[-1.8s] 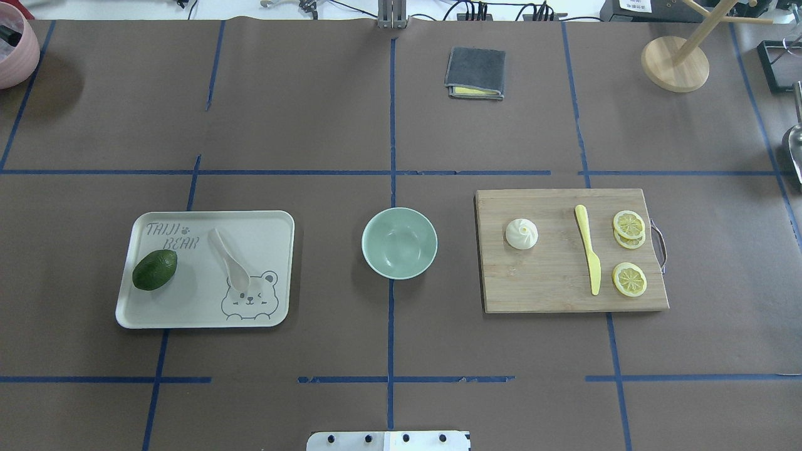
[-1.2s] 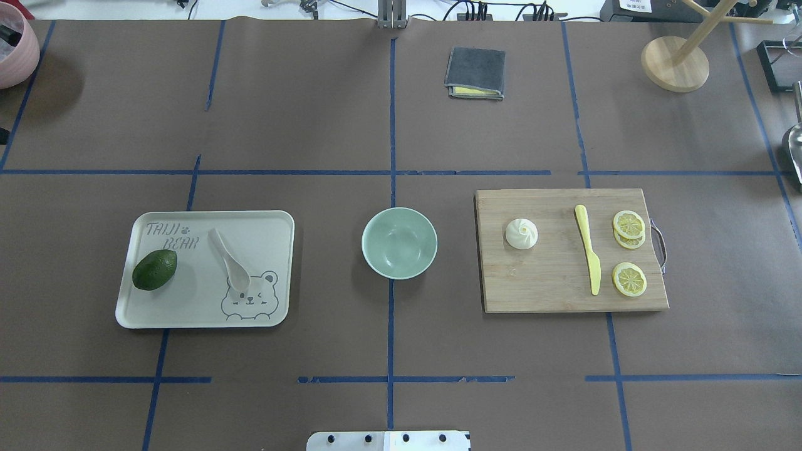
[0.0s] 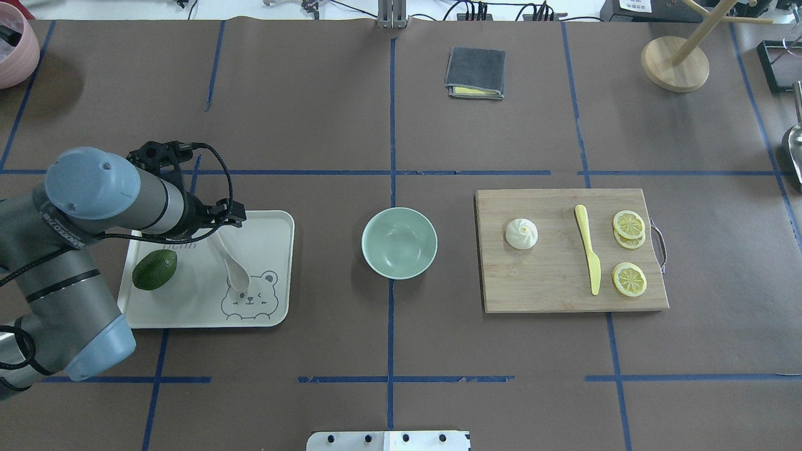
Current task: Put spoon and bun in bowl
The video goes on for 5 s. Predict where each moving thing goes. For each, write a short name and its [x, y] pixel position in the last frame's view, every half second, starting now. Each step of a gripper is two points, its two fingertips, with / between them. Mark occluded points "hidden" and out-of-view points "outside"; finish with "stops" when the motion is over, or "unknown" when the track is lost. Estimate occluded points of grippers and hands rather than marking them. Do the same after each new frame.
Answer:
white soup spoon: [231, 261] [231, 261] [231, 261] [231, 261] [230, 261] [228, 263] [228, 256] [255, 230] [328, 206] [368, 211] [389, 223]
robot's left gripper: [190, 233]/[236, 222] [204, 240]/[247, 230] [203, 241]/[243, 232] [208, 248]/[245, 240] [216, 248]/[239, 243] [223, 247]/[231, 245] [222, 238]/[230, 236] [260, 206]/[269, 204] [316, 190]/[324, 186] [355, 195]/[362, 190] [378, 209]/[384, 205]
robot's right gripper: outside outside outside outside outside outside [795, 127]/outside [713, 120]/[762, 130] [624, 134]/[675, 144] [550, 165]/[601, 175] [524, 189]/[574, 197]

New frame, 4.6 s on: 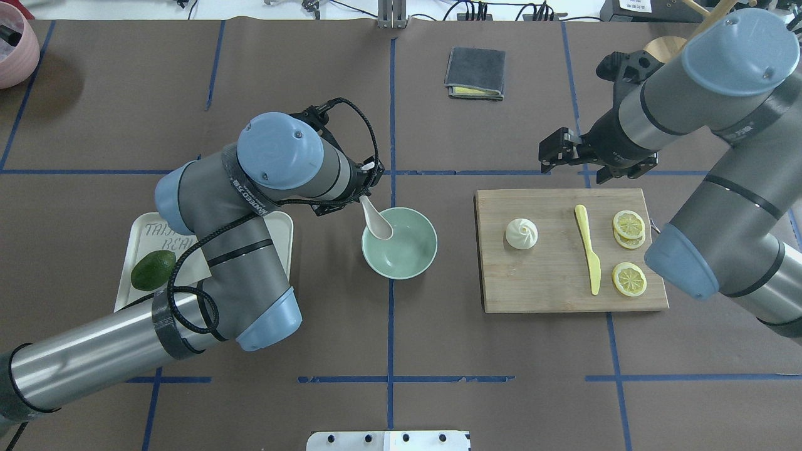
white soup spoon: [373, 212] [392, 225] [393, 232] stops
white steamed bun: [521, 233] [521, 233] [521, 233] [521, 233] [521, 233] [521, 233] [521, 234] [516, 229] [506, 220] [438, 216] [412, 223]
robot's left gripper: [359, 197]/[366, 192] [379, 210]/[386, 205] [369, 211]/[393, 194] [336, 197]/[381, 170] [301, 185]/[349, 160] [292, 178]/[341, 152] [290, 176]/[338, 151] [271, 167]/[321, 143] [192, 131]/[247, 118] [58, 105]/[121, 110] outside/[5, 103]
robot's right gripper: [544, 169]/[595, 178] [523, 191]/[573, 198] [511, 192]/[560, 199] [505, 199]/[553, 204] [500, 210]/[546, 215] [495, 224]/[540, 228] [502, 229]/[540, 232] [514, 230]/[523, 231] [489, 207]/[496, 208] [434, 207]/[440, 207] [404, 223]/[411, 223]

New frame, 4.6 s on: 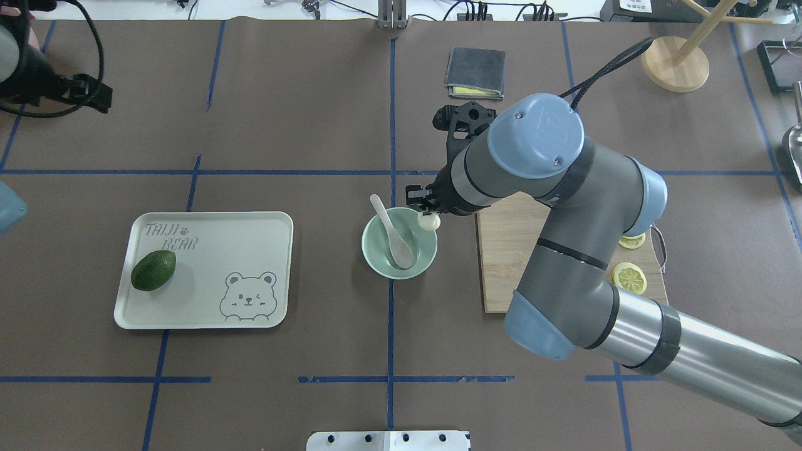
white steamed bun: [429, 215] [409, 225] [395, 240] [396, 260] [406, 258] [402, 259] stops
robot's left gripper: [39, 101]/[103, 108] outside outside outside outside outside outside outside outside outside outside
robot's right gripper: [428, 210]/[433, 210] [403, 224]/[410, 224] [386, 222]/[424, 222] [383, 219]/[432, 219] [385, 217]/[434, 217] [410, 190]/[459, 192] [514, 154]/[563, 152] [682, 121]/[727, 115] outside outside outside

